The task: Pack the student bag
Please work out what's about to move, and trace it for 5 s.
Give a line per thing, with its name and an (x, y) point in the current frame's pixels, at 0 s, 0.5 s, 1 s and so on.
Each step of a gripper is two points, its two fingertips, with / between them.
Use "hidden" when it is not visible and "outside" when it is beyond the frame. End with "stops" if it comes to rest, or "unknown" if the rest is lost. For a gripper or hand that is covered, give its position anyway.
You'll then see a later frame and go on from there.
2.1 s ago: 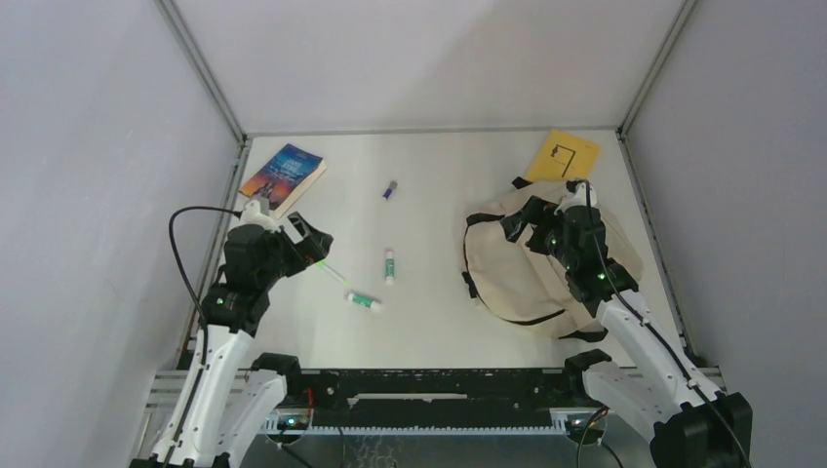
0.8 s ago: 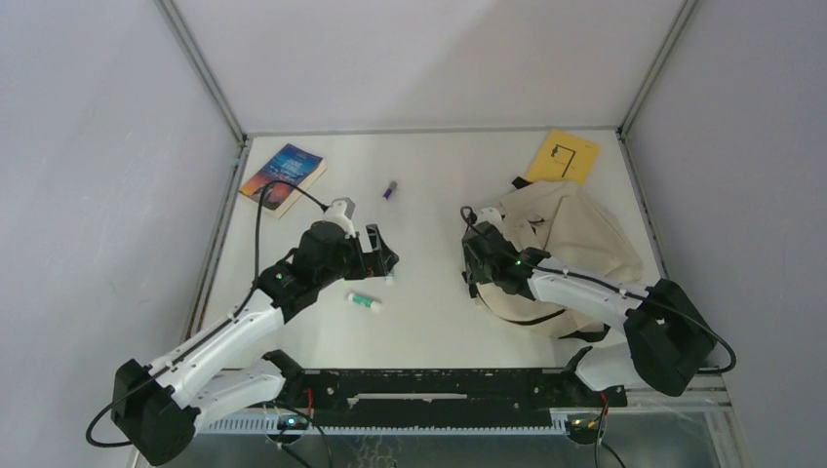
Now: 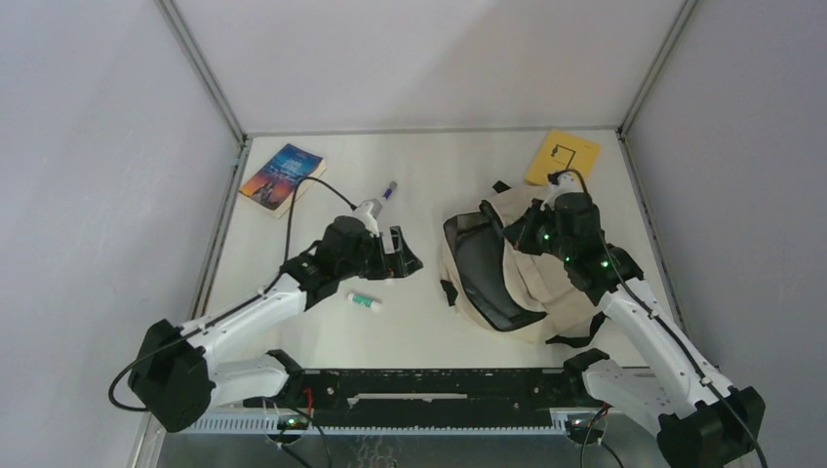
beige backpack: (534, 265) (534, 266) (535, 270) (539, 280) (540, 284) (545, 279) (547, 278) (541, 289) stops
robot's left gripper: (392, 266)/(421, 264) (436, 269)/(458, 265) (460, 267)/(460, 267) (454, 253)/(464, 255) (435, 282)/(466, 279) (458, 272)/(458, 272) (459, 265)/(461, 266) (397, 230)/(430, 234) (395, 228)/(431, 237) (376, 235)/(412, 240) (374, 247)/(410, 253)
robot's right gripper: (503, 231)/(503, 231) (505, 233)/(505, 233) (523, 238)/(523, 238) (537, 249)/(537, 249) (532, 251)/(532, 251) (553, 261)/(553, 261) (549, 256)/(549, 256) (511, 258)/(539, 270) (579, 166)/(599, 191) (583, 144)/(602, 166) (562, 160)/(583, 176)

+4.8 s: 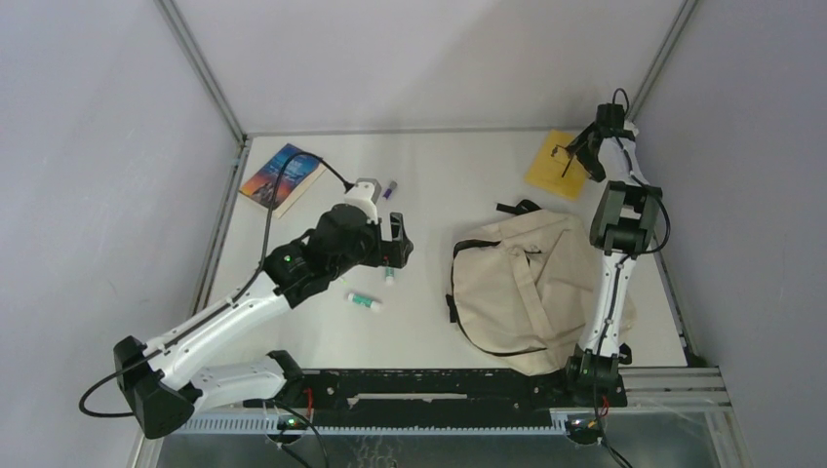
beige backpack: (540, 290) (540, 290) (540, 290) (540, 290) (540, 290) (540, 290) (540, 290) (540, 290) (550, 289) (590, 287) (610, 286)
yellow book: (562, 163) (545, 163) (528, 167) (525, 168) (524, 168) (504, 170) (461, 177) (445, 180) stops
robot's left gripper: (374, 239)/(410, 244) (375, 248)/(411, 253) (371, 251)/(407, 256) (372, 250)/(407, 256) (372, 251)/(408, 257) (371, 252)/(407, 257) (353, 235)/(389, 234) (360, 235)/(393, 233) (348, 232)/(381, 226) (351, 235)/(384, 229) (371, 221)/(403, 213)
robot's right gripper: (572, 158)/(591, 177) (551, 161)/(574, 174) (508, 170)/(534, 171) (495, 186)/(521, 188) (569, 140)/(591, 159) (530, 143)/(550, 163) (468, 160)/(492, 170) (459, 189)/(486, 196) (410, 280)/(439, 278) (467, 269)/(497, 278) (451, 218)/(480, 228)

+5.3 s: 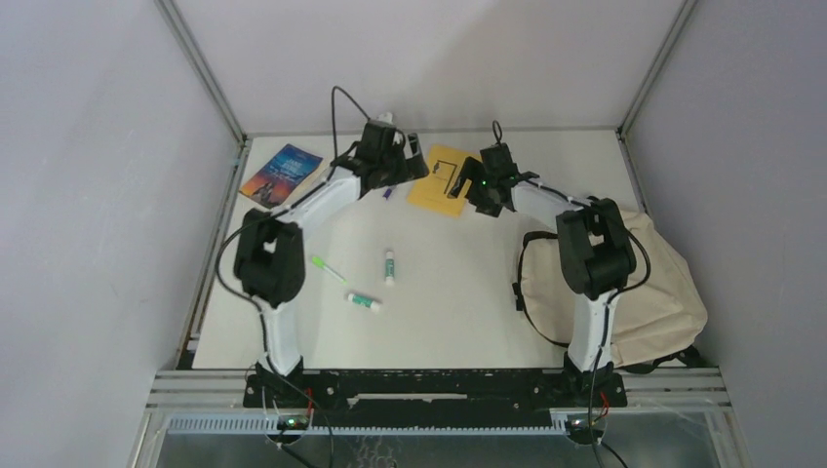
yellow book: (445, 180) (442, 180) (442, 180) (443, 182) (445, 212) (441, 244) (440, 243) (444, 239) (448, 237) (445, 246) (437, 264)
robot's left gripper: (396, 180)/(426, 172) (419, 164)/(447, 157) (415, 169)/(442, 161) (421, 183)/(445, 174) (419, 228)/(446, 223) (406, 231)/(437, 227) (416, 241)/(443, 237) (416, 239)/(436, 234) (427, 241)/(441, 235) (409, 212)/(433, 207) (389, 217)/(412, 226)
robot's right gripper: (452, 194)/(478, 207) (456, 191)/(479, 208) (456, 190)/(478, 208) (453, 187)/(471, 204) (460, 226)/(475, 237) (464, 245)/(486, 257) (456, 234)/(472, 247) (454, 235)/(465, 248) (454, 233)/(456, 236) (458, 236)/(460, 238) (447, 267)/(447, 266)

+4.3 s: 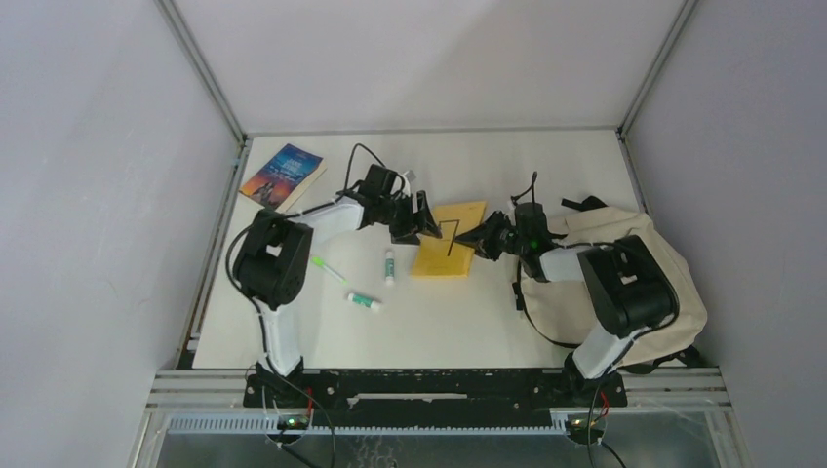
yellow book: (448, 238) (441, 256) (433, 274) (428, 295) (438, 292) (438, 296) (436, 297) (418, 270) (389, 240) (372, 226) (375, 218)
robot's left gripper: (422, 242)/(441, 236) (391, 201)/(416, 204) (384, 243)/(404, 255) (403, 269)/(404, 270) (408, 264)/(409, 264) (409, 277)/(412, 281) (410, 280)/(410, 280) (392, 257)/(394, 257) (366, 235)/(367, 234) (355, 227)/(357, 227) (345, 210)/(347, 210)
robot's right gripper: (456, 239)/(457, 241) (452, 246)/(453, 246) (444, 286)/(444, 285) (439, 289)/(438, 288) (449, 280)/(448, 279) (449, 288)/(448, 287) (450, 288)/(448, 287) (479, 254)/(472, 252) (468, 208)/(453, 190) (456, 202)/(489, 193) (503, 258)/(536, 262)

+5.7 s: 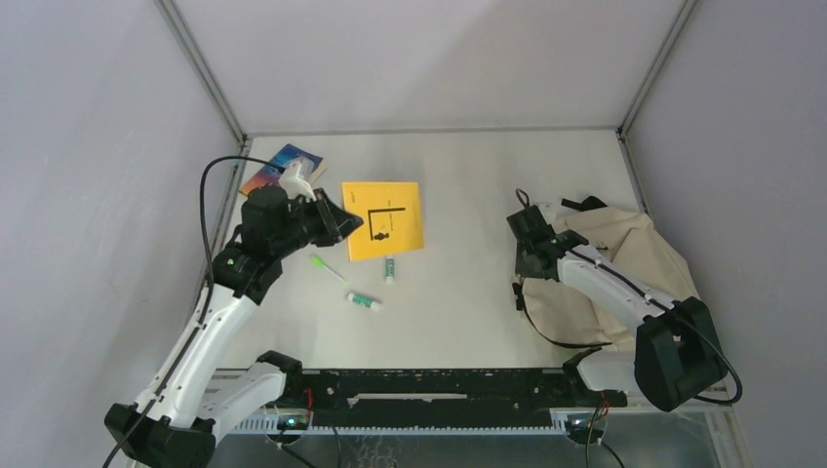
beige backpack: (610, 286) (547, 290) (484, 269) (493, 273) (506, 277) (516, 281) (522, 284) stops
yellow book: (384, 221) (408, 229) (428, 241) (462, 249) (486, 255) hidden hidden hidden hidden hidden hidden
green and white glue stick: (389, 266) (389, 266) (381, 259) hidden hidden hidden hidden hidden hidden (328, 246) (328, 246)
robot's left gripper: (358, 219)/(360, 219) (380, 227)/(382, 227) (402, 238)/(404, 238) (441, 252)/(442, 252) (484, 254)/(485, 254) (499, 263)/(500, 262) (493, 280)/(509, 271) (461, 267)/(489, 264) (354, 214)/(384, 202) (291, 186)/(327, 188) (281, 182)/(312, 190)
robot's right gripper: (528, 270)/(528, 270) (497, 249)/(497, 249) (483, 207)/(483, 207) (499, 212)/(499, 212) (493, 217)/(493, 217) (502, 224)/(502, 224) (504, 222)/(504, 222) (507, 230)/(507, 230) (472, 249)/(482, 255) (470, 234)/(497, 246) (486, 236)/(514, 247)

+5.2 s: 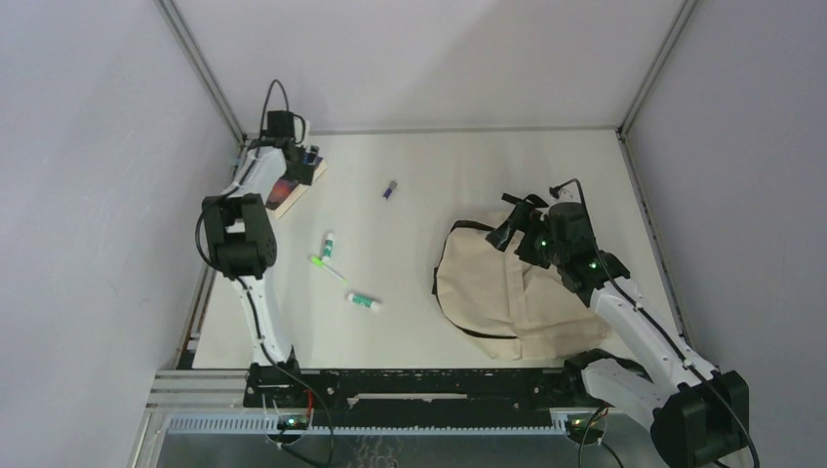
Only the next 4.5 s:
blue and orange paperback: (282, 180) (282, 180) (282, 180) (278, 177) (280, 178) (296, 181) (311, 184) (309, 185) (302, 187) (299, 184)
robot's left gripper: (274, 177)/(304, 183) (272, 182)/(301, 191) (277, 187)/(304, 200) (287, 186)/(292, 189) (291, 185)/(291, 185) (290, 165)/(290, 165) (303, 173)/(326, 184) (306, 181)/(335, 193) (305, 187)/(321, 193) (312, 187)/(312, 187)
robot's right gripper: (489, 237)/(517, 248) (489, 244)/(517, 255) (482, 250)/(510, 261) (482, 250)/(510, 261) (482, 250)/(509, 261) (479, 251)/(507, 262) stops

